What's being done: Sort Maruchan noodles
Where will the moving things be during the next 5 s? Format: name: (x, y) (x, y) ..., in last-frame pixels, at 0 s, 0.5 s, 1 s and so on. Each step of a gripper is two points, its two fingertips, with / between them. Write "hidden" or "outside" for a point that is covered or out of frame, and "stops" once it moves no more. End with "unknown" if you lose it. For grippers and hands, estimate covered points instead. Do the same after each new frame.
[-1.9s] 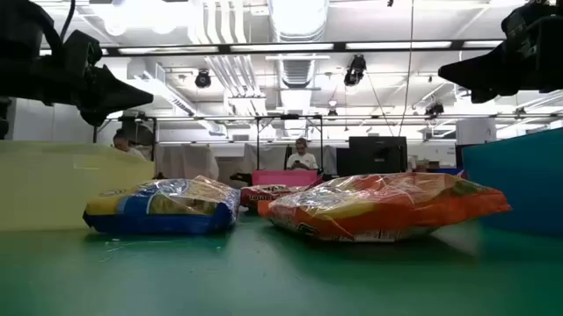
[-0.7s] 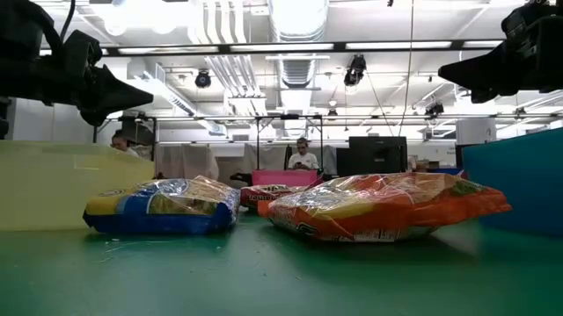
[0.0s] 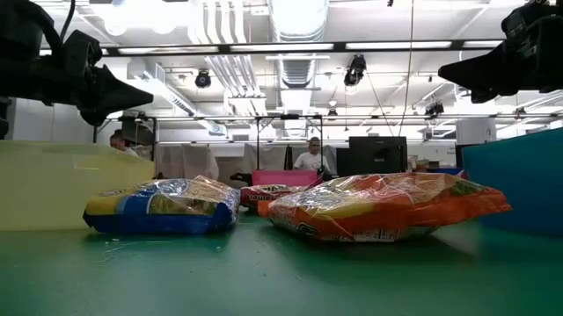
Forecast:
robot's left gripper: (152, 100)/(152, 100) (152, 100)/(152, 100) (152, 100)/(152, 100) (152, 100)/(152, 100) (152, 99)/(152, 99) (145, 36)/(145, 36) outside outside outside (221, 68)/(221, 68) (237, 110)/(237, 110)
robot's right gripper: (436, 87)/(435, 88) (436, 87)/(435, 88) (436, 87)/(435, 88) (436, 87)/(435, 88) (436, 87)/(435, 87) (436, 85)/(435, 87) (432, 55)/(431, 57) (433, 18)/(432, 21) (396, 33)/(396, 35) (405, 103)/(406, 104) (390, 137)/(391, 138)

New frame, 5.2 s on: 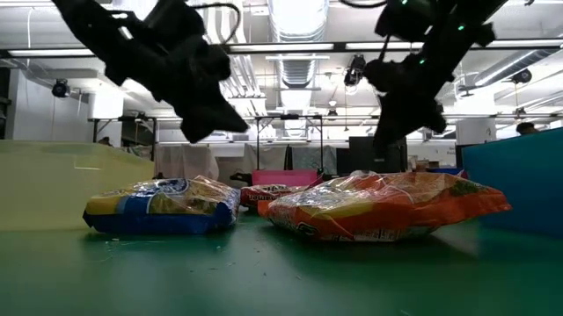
red ramen packet: (278, 198) (278, 198) (278, 197) (280, 195) (282, 192) (283, 190) (281, 194) (280, 187) (273, 150) (255, 94) (250, 75)
robot's left gripper: (247, 133)/(247, 133) (259, 183)/(259, 183) (249, 202)/(249, 202) (249, 205)/(249, 205) (261, 193)/(261, 193) (262, 192)/(262, 192) (262, 191)/(262, 191) (266, 182)/(266, 182) (238, 76)/(238, 76) (204, 16)/(204, 15) outside
robot's right gripper: (372, 147)/(373, 148) (340, 166)/(349, 172) (319, 174)/(341, 192) (303, 173)/(325, 194) (297, 165)/(313, 181) (298, 163)/(308, 173) (287, 187)/(303, 201) (291, 186)/(292, 186) (284, 127)/(284, 127) (270, 72)/(270, 72) (253, 53)/(253, 53)

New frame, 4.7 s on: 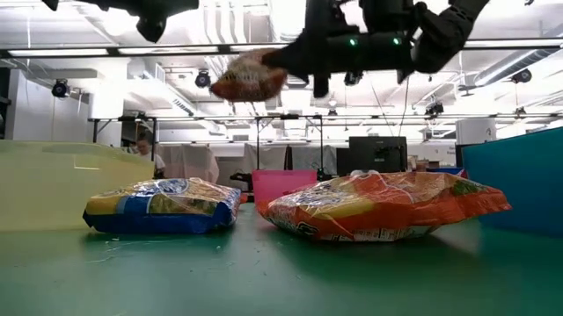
red ramen packet: (250, 76) (251, 74) (270, 105) (289, 137) (301, 160) (300, 169) (300, 174) stops
robot's left gripper: (196, 3)/(196, 3) outside (181, 18)/(181, 18) (177, 18)/(177, 18) (177, 21)/(177, 21) (178, 23)/(178, 23) (184, 30)/(184, 30) (196, 57)/(196, 57) (200, 95)/(200, 95) (189, 118)/(189, 118) (180, 135)/(185, 130)
robot's right gripper: (264, 57)/(264, 57) (259, 59)/(259, 59) (269, 66)/(269, 66) (283, 118)/(283, 118) (299, 159)/(299, 159) (298, 160)/(301, 161) (295, 149)/(303, 150) (289, 110)/(297, 113) (282, 87)/(285, 93) (317, 85)/(318, 91) (338, 68)/(338, 73)

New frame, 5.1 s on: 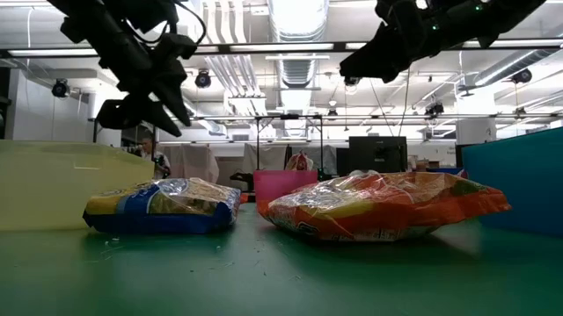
orange chicken ramen packet: (197, 195) (198, 195) (199, 195) (200, 194) (204, 188) (214, 122) (204, 62) (177, 69) (159, 77) (147, 79) (136, 81)
robot's left gripper: (180, 135)/(188, 126) (167, 173)/(188, 161) (170, 192)/(191, 182) (182, 197)/(196, 190) (201, 180)/(202, 180) (216, 88)/(216, 88) (196, 38)/(196, 38) (167, 43)/(167, 43) (157, 59)/(157, 59) (148, 63)/(148, 62) (133, 30)/(132, 20)
robot's right gripper: (341, 66)/(340, 72) (342, 67)/(342, 72) (342, 68)/(341, 73) (342, 69)/(342, 74) (342, 69)/(342, 74) (337, 65)/(337, 71) (294, 63)/(296, 71) (239, 73)/(243, 90) (190, 66)/(196, 85) (178, 77)/(179, 80) (170, 77)/(171, 79)

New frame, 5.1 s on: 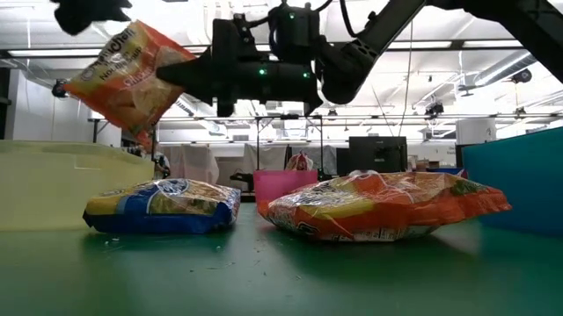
orange chicken ramen packet: (134, 82) (124, 87) (115, 102) (108, 124) (102, 144) (96, 164) (93, 172) (93, 172) (93, 172) (93, 174) (107, 167)
robot's left gripper: (133, 17)/(132, 6) (137, 9)/outside (140, 11)/outside (140, 11)/outside (141, 12)/(141, 1) (140, 24)/(141, 13) (118, 80)/(117, 71) (110, 105)/(105, 100) (110, 137)/(109, 133) (106, 159)/(105, 155) (124, 143)/(124, 142)
robot's right gripper: (167, 75)/(168, 77) (164, 85)/(165, 87) (146, 100)/(147, 101) (147, 125)/(149, 126) (139, 136)/(146, 140) (167, 123)/(176, 129) (228, 99)/(230, 107) (271, 76)/(270, 86) (280, 69)/(279, 78) stops

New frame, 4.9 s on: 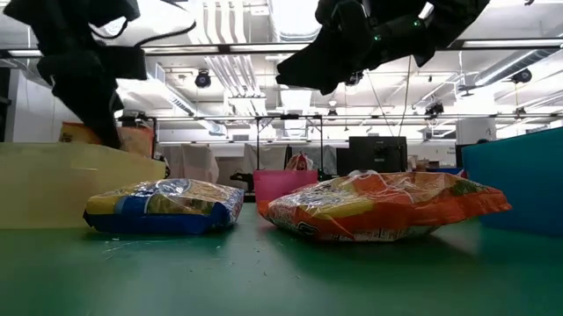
orange chicken ramen packet: (104, 168) (126, 159) (140, 151) (147, 172) stops
yellow plastic bin: (77, 186) (83, 186) (86, 186) stops
robot's left gripper: (119, 147)/(119, 147) (140, 139)/(140, 139) (150, 128)/(150, 128) (160, 143)/(155, 146) (170, 113)/(156, 119) (213, 65)/(204, 66) (227, 51)/(227, 50) (230, 59)/(230, 58) stops
robot's right gripper: (280, 70)/(279, 79) (280, 70)/(279, 79) (280, 70)/(278, 79) (280, 70)/(278, 79) (284, 73)/(284, 86) (316, 111)/(322, 123) (377, 165)/(374, 164) (369, 176)/(369, 171) (368, 186)/(371, 182) (374, 207)/(376, 204) (365, 181)/(365, 181)

